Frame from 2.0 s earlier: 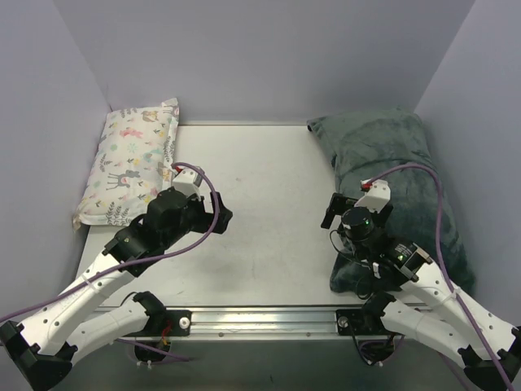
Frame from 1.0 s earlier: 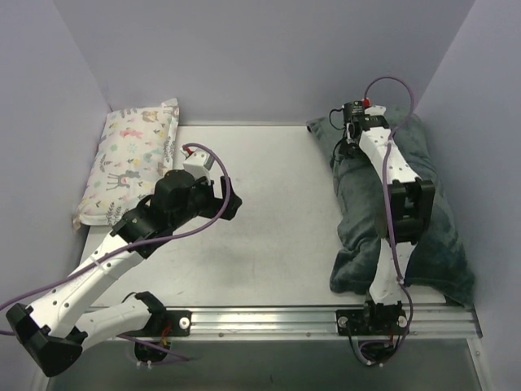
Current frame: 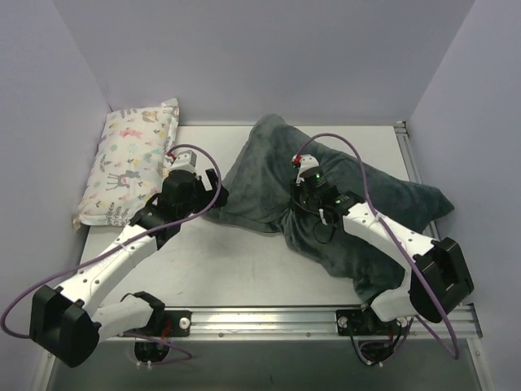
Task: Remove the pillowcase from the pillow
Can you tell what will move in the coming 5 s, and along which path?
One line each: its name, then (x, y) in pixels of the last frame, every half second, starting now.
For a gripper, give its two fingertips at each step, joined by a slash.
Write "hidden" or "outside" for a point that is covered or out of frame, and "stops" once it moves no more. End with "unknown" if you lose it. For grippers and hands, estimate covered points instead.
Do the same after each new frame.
grey-green pillowcase with zebra side: (329, 201) (330, 205) (343, 208) stops
robot's left gripper: (202, 197)/(228, 191) (210, 201)/(233, 194) (230, 214)/(247, 208) (242, 227)/(249, 225) (241, 229)/(246, 228) (241, 228)/(246, 226) (238, 209)/(257, 209) (264, 214)/(282, 218) (254, 210)/(254, 210) (224, 224)/(224, 224) (233, 230)/(233, 230)
robot's right gripper: (291, 204)/(292, 204) (315, 204)/(316, 204) (328, 213)/(334, 214) (278, 194)/(307, 188) (258, 200)/(280, 193) (282, 204)/(292, 201) (297, 212)/(297, 212) (300, 213)/(300, 213) (307, 210)/(307, 210) (310, 213)/(311, 213) (301, 213)/(312, 213)

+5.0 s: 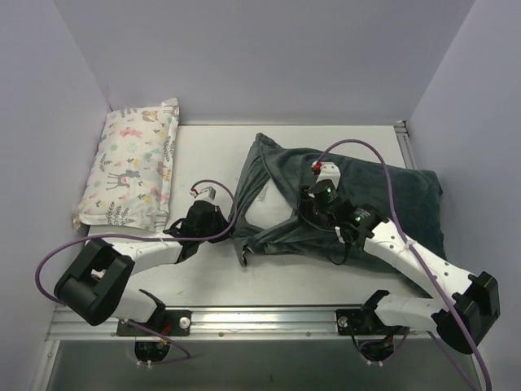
grey-green pillowcase with zebra side: (347, 209) (347, 209) (348, 210) (348, 211) (345, 210) (344, 209) (344, 206) (345, 208) (340, 219) stops
white pillow: (340, 209) (341, 209) (342, 210) (342, 211) (340, 210) (339, 209) (338, 206) (336, 208) (335, 221) stops
robot's left gripper: (233, 230)/(233, 230) (234, 230)/(234, 230) (233, 230)/(233, 230) (230, 228)/(230, 228) (229, 216)/(250, 212) (233, 226)/(246, 220) (235, 227)/(235, 227) (242, 225)/(242, 224) (228, 220)/(245, 212) (230, 193)/(253, 194) (234, 205)/(258, 209)
robot's right gripper: (300, 212)/(312, 211) (258, 201)/(271, 196) (256, 216)/(282, 206) (271, 212)/(271, 212) (266, 208)/(267, 208) (265, 208)/(266, 208) (270, 191)/(271, 191) (275, 195)/(276, 195) (272, 236)/(273, 236) stops

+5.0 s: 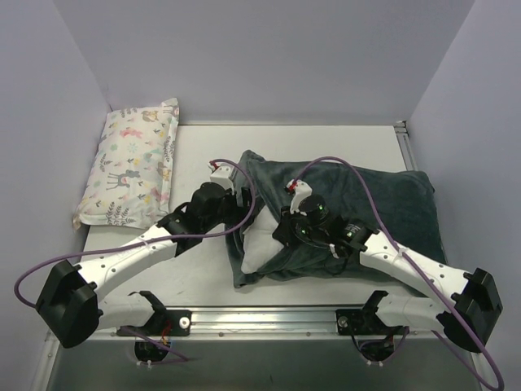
grey-green pillowcase with zebra side: (340, 222) (342, 223) (347, 225) (350, 226) (350, 224) (350, 222) (350, 224) (350, 229) (353, 232) (352, 242) (353, 244)
white pillow: (335, 222) (335, 224) (337, 226) (339, 227) (339, 224) (339, 222) (339, 224) (340, 227) (342, 231) (337, 242) (337, 244)
robot's left gripper: (234, 205)/(258, 209) (233, 193)/(234, 193) (231, 193)/(232, 193) (235, 197)/(251, 190) (214, 177)/(232, 167) (239, 227)/(253, 217) (254, 229)/(265, 219) (274, 217)/(275, 216) (267, 229)/(267, 229) (261, 245)/(261, 244) (257, 244)/(257, 244)
robot's right gripper: (275, 235)/(276, 235) (278, 239)/(279, 239) (291, 244)/(291, 244) (285, 247)/(285, 247) (283, 233)/(284, 233) (279, 229)/(280, 229) (278, 229)/(279, 228) (277, 234)/(278, 234) (268, 231)/(288, 223) (260, 186)/(286, 178) (283, 192)/(284, 192)

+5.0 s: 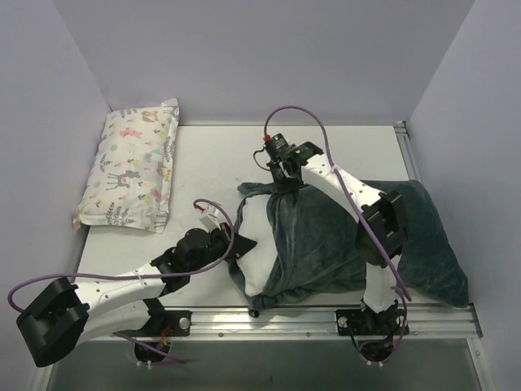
grey-green pillowcase with zebra side: (353, 244) (346, 239) (338, 235) (332, 227) (334, 224) (331, 218) (322, 211) (326, 213) (338, 214) (340, 217) (347, 220)
white pillow: (337, 244) (327, 236) (317, 229) (311, 218) (312, 214) (302, 206) (282, 199) (294, 217) (301, 227) stops
robot's left gripper: (256, 244)/(256, 244) (230, 241)/(230, 241) (234, 219)/(235, 219) (238, 195)/(239, 194) (238, 192)/(238, 192) (221, 181)/(222, 181) (198, 183)/(199, 182) (232, 244)/(233, 244) (242, 252)/(243, 252) (240, 247)/(241, 247) (236, 255)/(236, 254)
robot's right gripper: (284, 192)/(285, 192) (313, 177)/(314, 177) (279, 166)/(304, 164) (268, 241)/(294, 229) (251, 249)/(278, 239) (277, 241)/(279, 241) (315, 232)/(317, 232) (291, 218)/(315, 212) (235, 200)/(257, 184) (266, 188)/(266, 187) (312, 165)/(316, 165)

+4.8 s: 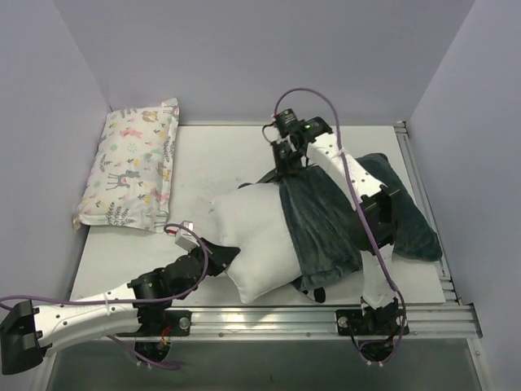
grey-green pillowcase with zebra side: (346, 220) (350, 222) (316, 220) (320, 214) (318, 210) (316, 207) (315, 204) (316, 196) (311, 210) (305, 208) (301, 184)
white pillow: (303, 230) (297, 231) (271, 218) (264, 203) (265, 192) (265, 186) (267, 180) (262, 174) (242, 180) (235, 177) (245, 168)
robot's left gripper: (238, 250)/(238, 249) (231, 254)/(231, 253) (196, 216)/(196, 215) (197, 191)/(197, 191) (188, 168)/(205, 159) (199, 213)/(220, 200) (219, 198)/(229, 187) (208, 170)/(208, 170) (184, 165)/(184, 165) (202, 160)/(202, 160) (217, 152)/(239, 146)
robot's right gripper: (279, 180)/(280, 179) (311, 172)/(314, 172) (294, 150)/(320, 150) (275, 219)/(304, 209) (281, 226)/(284, 226) (273, 216)/(274, 215) (279, 219)/(280, 218) (321, 206)/(322, 206) (341, 190)/(342, 190) (328, 170)/(329, 170) (301, 134)/(302, 134)

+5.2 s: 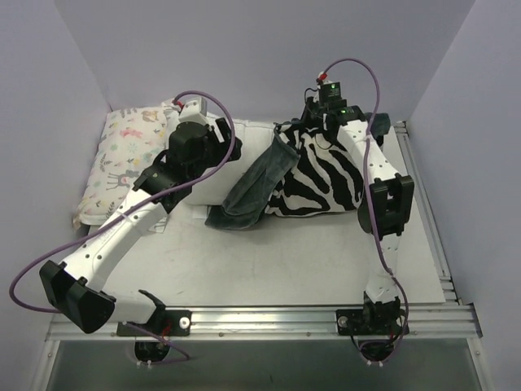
grey-green pillowcase with zebra side: (300, 173) (293, 183) (294, 188) (296, 189) (297, 188) (298, 181) (298, 182) (301, 186) (299, 188) (293, 191) (293, 191)
white pillow: (250, 165) (243, 163) (243, 165) (243, 165) (244, 165) (246, 164) (246, 163) (247, 163) (237, 174) (234, 176) (233, 176)
robot's left gripper: (216, 146)/(240, 140) (199, 166)/(219, 157) (204, 170)/(222, 160) (205, 171)/(223, 161) (205, 173)/(222, 163) (194, 195)/(213, 180) (203, 201)/(214, 183) (208, 180)/(208, 180) (186, 180)/(186, 180) (182, 184)/(182, 184) (185, 186)/(185, 186)
robot's right gripper: (295, 129)/(296, 129) (285, 140)/(304, 144) (300, 95)/(329, 101) (269, 208)/(298, 199) (277, 204)/(280, 203) (290, 191)/(290, 191) (291, 199)/(291, 199) (316, 194)/(316, 194) (360, 188)/(361, 188) (323, 194)/(339, 198) (282, 226)/(308, 219)

